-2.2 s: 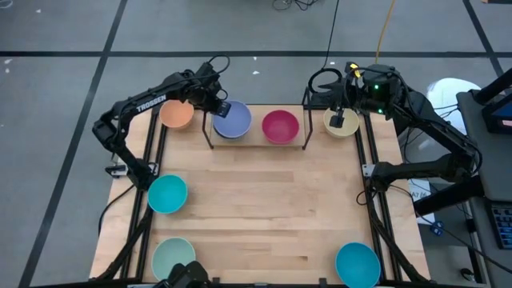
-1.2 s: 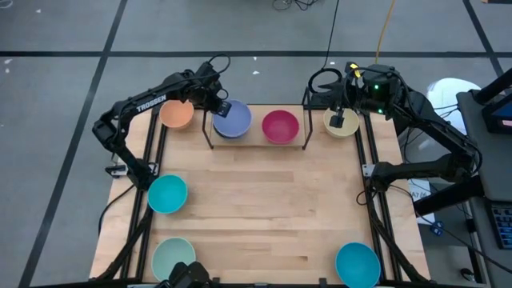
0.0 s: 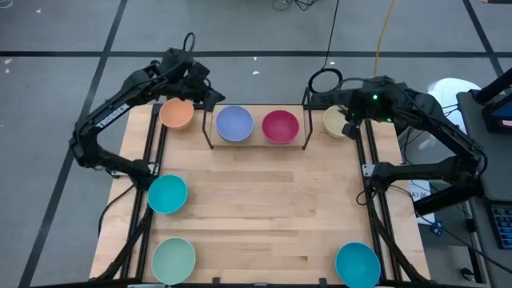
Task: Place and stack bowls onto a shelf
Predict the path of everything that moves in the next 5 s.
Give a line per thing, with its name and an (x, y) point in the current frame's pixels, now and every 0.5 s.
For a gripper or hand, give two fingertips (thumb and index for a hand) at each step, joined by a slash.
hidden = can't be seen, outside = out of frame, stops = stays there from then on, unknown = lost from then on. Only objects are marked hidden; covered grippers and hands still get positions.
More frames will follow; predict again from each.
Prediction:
cream bowl: (341, 122) (341, 122) (341, 122) (341, 122) (341, 122) (341, 122) (341, 121) (344, 113) (343, 98) (315, 95) (288, 112)
robot's left gripper: (222, 96)/(225, 98) (220, 98)/(222, 101) (216, 103)/(219, 106) (215, 105)/(218, 108) stops
robot's right gripper: (338, 111)/(341, 104) (344, 125)/(348, 120) (338, 130)/(341, 126) (334, 135)/(337, 130) (333, 135)/(335, 131) (333, 137)/(335, 133) (330, 135)/(331, 133) (333, 134)/(333, 134) (345, 113)/(345, 113) (314, 116)/(314, 116) (292, 131)/(292, 131)

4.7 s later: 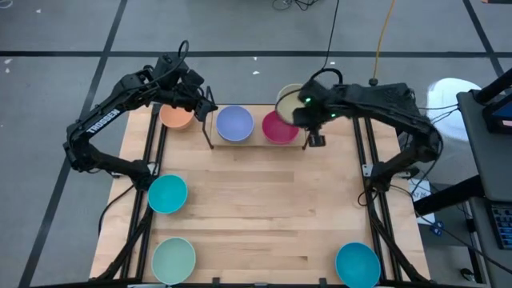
cream bowl: (295, 104) (282, 118) stops
robot's left gripper: (215, 105)/(218, 108) (211, 110)/(214, 113) (210, 111)/(214, 114) stops
robot's right gripper: (299, 124)/(299, 124) (286, 136)/(286, 136) (283, 139)/(283, 139) (284, 139)/(283, 137) (287, 130)/(285, 124) (281, 128)/(280, 123) (281, 126)/(281, 126) (285, 133)/(285, 133) (284, 133)/(284, 133) (285, 126)/(285, 126) (284, 131)/(284, 131)

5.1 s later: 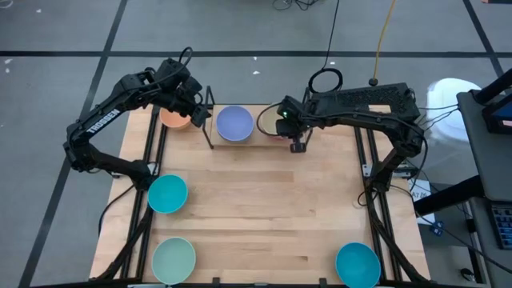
blue bowl: (358, 265) (358, 265) (358, 265) (358, 265) (358, 265) (358, 265) (358, 265) (356, 265) (347, 260) (325, 219) (304, 167)
robot's left gripper: (208, 113)/(211, 116) (207, 114)/(210, 117) (202, 127)/(205, 130) (204, 134)/(207, 138) (205, 138)/(207, 143) (206, 139)/(207, 144) (206, 139)/(207, 144) (206, 139)/(207, 144) (206, 139)/(207, 144) (202, 128)/(205, 133) (203, 127)/(205, 133)
robot's right gripper: (285, 132)/(285, 132) (298, 123)/(298, 123) (336, 137)/(336, 132) (360, 177)/(359, 171) (368, 206)/(366, 201) (355, 237)/(352, 232) (348, 250)/(345, 245) (345, 252)/(343, 247) (339, 245)/(339, 245) (327, 204)/(327, 204) (305, 142)/(305, 142)

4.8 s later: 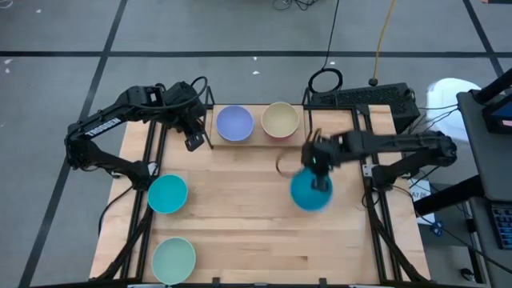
blue bowl: (311, 190) (293, 133) (290, 128) (287, 123) stops
human hand: outside outside outside (317, 285)/(314, 270) (315, 286)/(313, 272) (316, 286)/(315, 277) (317, 286)/(316, 281) (315, 286)/(314, 282) outside outside outside
robot's left gripper: (202, 128)/(205, 133) (205, 125)/(208, 130) (204, 121)/(208, 126) (204, 122)/(208, 126) (204, 122)/(207, 126) (204, 122)/(207, 126) (203, 122)/(207, 126) (203, 122)/(207, 126) (198, 125)/(202, 130) (187, 142)/(192, 144) (178, 168)/(184, 171)
robot's right gripper: (311, 170)/(311, 170) (296, 115)/(296, 115) (287, 106)/(287, 106) (286, 105)/(286, 105) (283, 105)/(283, 101) (281, 104)/(281, 98) (276, 94)/(276, 94) (278, 102)/(278, 102) (282, 91)/(282, 91) (297, 83)/(297, 83) (307, 85)/(307, 85)

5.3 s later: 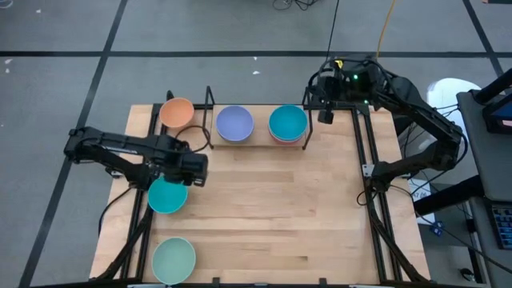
turquoise bowl: (167, 194) (167, 194) (167, 194) (167, 194) (167, 194) (167, 194) (165, 194) (162, 196) (173, 180) (185, 144) (204, 109)
robot's left gripper: (181, 183)/(187, 184) (183, 187)/(189, 187) (180, 187)/(186, 187) (181, 188)/(188, 188) (180, 192)/(186, 192) (182, 199)/(188, 199) (179, 199)/(185, 199) (182, 199)/(183, 199) (191, 189)/(192, 189) (205, 152)/(206, 153) (215, 122)/(215, 122)

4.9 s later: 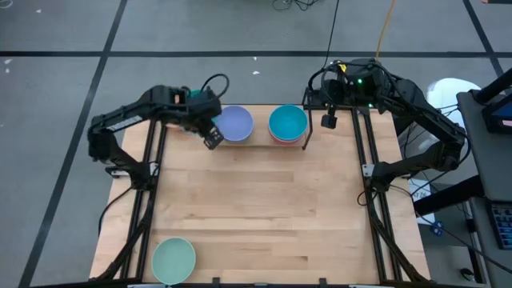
turquoise bowl: (199, 110) (223, 105) (231, 113) (232, 115) stops
robot's left gripper: (212, 127)/(212, 127) (234, 119)/(234, 119) (240, 126)/(240, 127) (241, 129)/(242, 130) (240, 128)/(242, 131) (238, 127)/(239, 129) (239, 126)/(239, 127) (246, 117)/(246, 117) (245, 120)/(245, 120) (243, 125)/(243, 125) (241, 122)/(241, 122)

